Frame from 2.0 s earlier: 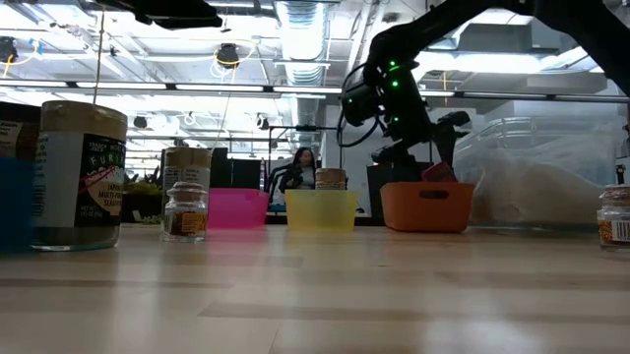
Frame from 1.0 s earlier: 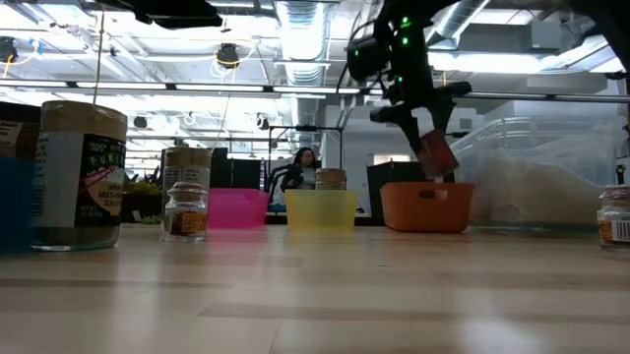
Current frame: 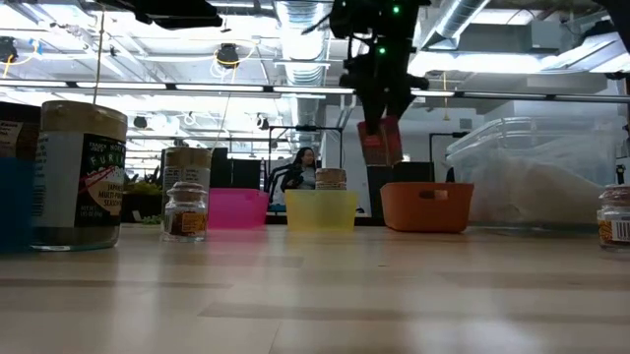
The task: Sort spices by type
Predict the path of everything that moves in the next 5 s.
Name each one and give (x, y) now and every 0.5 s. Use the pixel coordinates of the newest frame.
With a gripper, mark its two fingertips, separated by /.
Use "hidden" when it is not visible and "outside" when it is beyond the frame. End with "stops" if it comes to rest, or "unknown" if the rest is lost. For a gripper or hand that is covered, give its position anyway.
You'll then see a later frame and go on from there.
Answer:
red spice container: (380, 142) (390, 156) (400, 170) (401, 169) (401, 171) hidden hidden hidden hidden hidden hidden
small glass spice jar: (622, 218) (622, 218) (622, 218) (622, 218) (622, 218) (622, 218) (622, 218) (622, 218) (622, 218) (601, 218) (566, 217)
robot's left gripper: (222, 21)/(217, 14) (221, 25)/(216, 17) (221, 27)/(215, 19) (221, 27)/(215, 19) (221, 27)/(215, 19) (221, 27)/(215, 19) (221, 27)/(215, 19) (218, 29)/(212, 19) outside outside outside
robot's right gripper: (374, 135)/(390, 132) (366, 145)/(386, 143) (384, 165)/(404, 161) (398, 165)/(418, 160) (384, 165)/(405, 161) (384, 176)/(409, 172) (388, 143)/(420, 138) (483, 116)/(504, 121) outside outside (422, 217)/(440, 215)

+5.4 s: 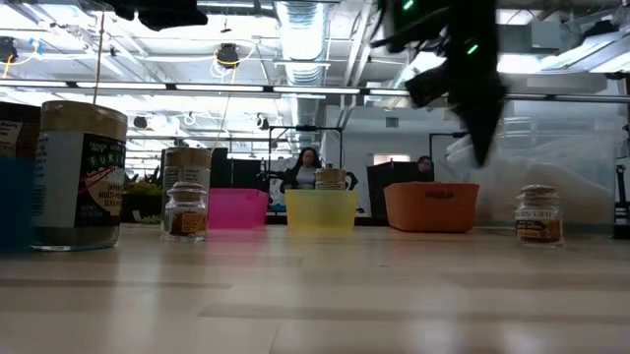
small glass spice jar: (538, 216) (538, 216) (514, 216) (459, 214) (456, 214) (456, 214) (456, 214) (456, 214) (418, 213) (338, 212) (301, 212)
robot's left gripper: (207, 19)/(197, 7) (205, 20)/(197, 3) (205, 19)/(197, 1) (206, 17)/outside (205, 27)/(197, 8) (204, 30)/(194, 11) (203, 31)/(193, 13) (193, 19)/outside (194, 17)/outside (192, 24)/(182, 4) (241, 77)/(238, 67)
robot's right gripper: (484, 166)/(485, 162) (627, 183)/(613, 167) (549, 231)/(570, 212) (400, 231)/(417, 217) (431, 180)/(450, 167) (432, 185)/(453, 177) (444, 186)/(463, 179) (511, 205)/(492, 186) (473, 233)/(461, 204) (380, 176)/(384, 154) (329, 96)/(349, 99)

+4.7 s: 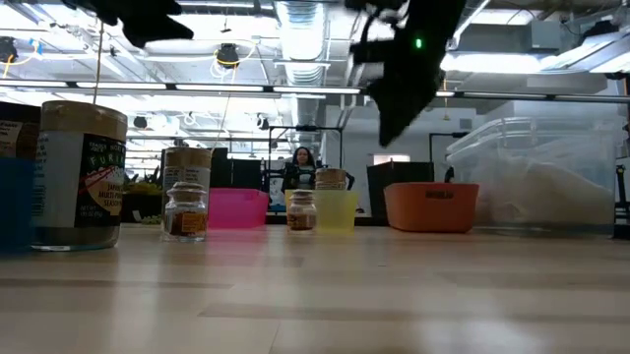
tall seasoning jar with tan lid: (186, 191) (186, 191) (186, 191) (186, 191) (186, 191) (186, 191) (186, 191) (262, 144) (305, 149) (303, 164) (301, 190)
robot's left gripper: (195, 37)/(185, 17) (269, 105)/(266, 97) (263, 172)/(258, 170) (219, 143)/(208, 138) (210, 148)/(196, 141) (200, 173)/(188, 170) (198, 174)/(189, 172) (266, 129)/(266, 126) (307, 139)/(310, 138) (305, 151)/(309, 150) (294, 164)/(298, 164)
robot's right gripper: (380, 144)/(393, 133) (335, 89)/(354, 95) (359, 81)/(374, 85) (363, 72)/(378, 75) (363, 71)/(378, 75) (363, 71)/(378, 75) (363, 72)/(378, 75) (363, 73)/(378, 77) (364, 76)/(379, 80) stops

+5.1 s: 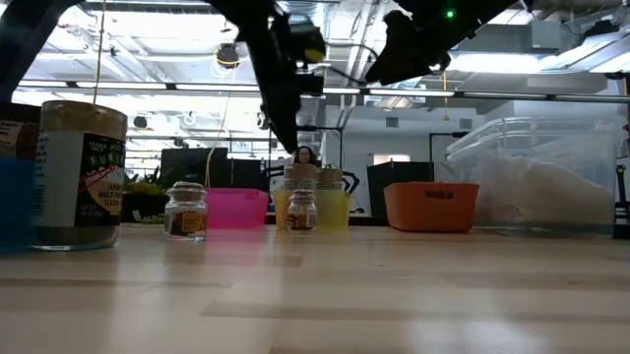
tall furikake seasoning jar: (80, 176) (80, 176) (80, 176) (80, 176) (80, 176) (100, 167) (189, 124) (290, 130) (321, 146) (320, 164) (311, 187)
robot's left gripper: (291, 152)/(294, 150) (204, 113)/(178, 87) (134, 110)/(77, 82) (139, 109)/(82, 75) (121, 152)/(45, 137) (118, 154)/(66, 140) (193, 106)/(157, 74) (300, 118)/(302, 111) (326, 131)/(331, 129) (314, 145)/(319, 146) (307, 149)/(310, 151)
robot's right gripper: (366, 80)/(381, 83) (374, 91)/(388, 92) (368, 81)/(383, 84) (368, 80)/(383, 84) (367, 80)/(382, 84) (367, 80)/(382, 84) (368, 81)/(383, 85) (372, 87)/(386, 89) stops

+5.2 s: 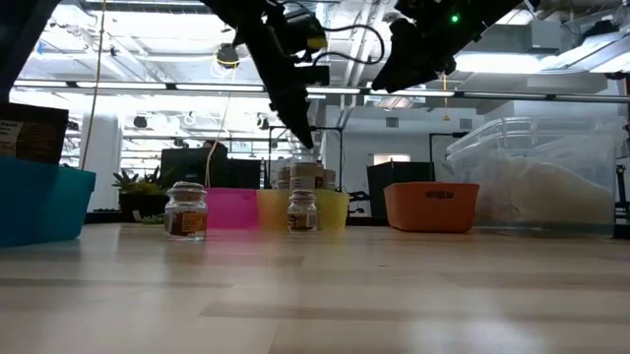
small glass spice jar: (301, 212) (301, 212) (301, 212) (301, 212) (300, 212) (293, 179) (267, 168) (232, 186) hidden hidden hidden
robot's left gripper: (309, 144)/(310, 146) (308, 164)/(287, 163) (321, 178)/(309, 180) (312, 195)/(304, 197) (309, 206)/(304, 209) (304, 189)/(300, 190) (266, 124)/(268, 124) (234, 179)/(241, 180) (230, 186)/(241, 188) (226, 109)/(218, 94) (211, 129)/(191, 121)
robot's right gripper: (372, 88)/(386, 90) (401, 101)/(415, 101) (416, 79)/(429, 82) (415, 76)/(427, 80) (414, 76)/(427, 79) (414, 76)/(427, 79) (410, 70)/(423, 73) (407, 64)/(420, 69) stops

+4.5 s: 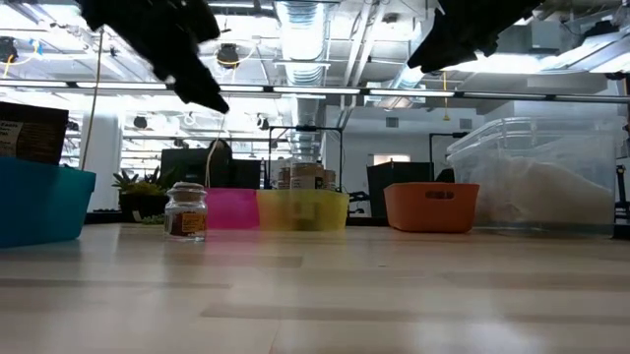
small glass spice jar: (186, 211) (186, 211) (186, 211) (187, 211) (218, 173) hidden hidden hidden hidden hidden hidden
robot's left gripper: (226, 109)/(218, 94) (211, 129)/(191, 121) (209, 201)/(190, 205) (200, 216)/(185, 219) (243, 150)/(239, 151) (238, 167)/(244, 168) (236, 190)/(244, 193) (239, 161)/(252, 163) (231, 127)/(240, 124) (239, 184)/(250, 185) (245, 200)/(257, 202)
robot's right gripper: (407, 65)/(420, 69) (405, 62)/(418, 67) (404, 60)/(418, 65) (404, 60)/(418, 66) (404, 60)/(418, 66) (404, 60)/(418, 66) (404, 60)/(418, 65) (404, 60)/(418, 65) (385, 58)/(397, 68) (380, 58)/(391, 68) (382, 66)/(393, 73)

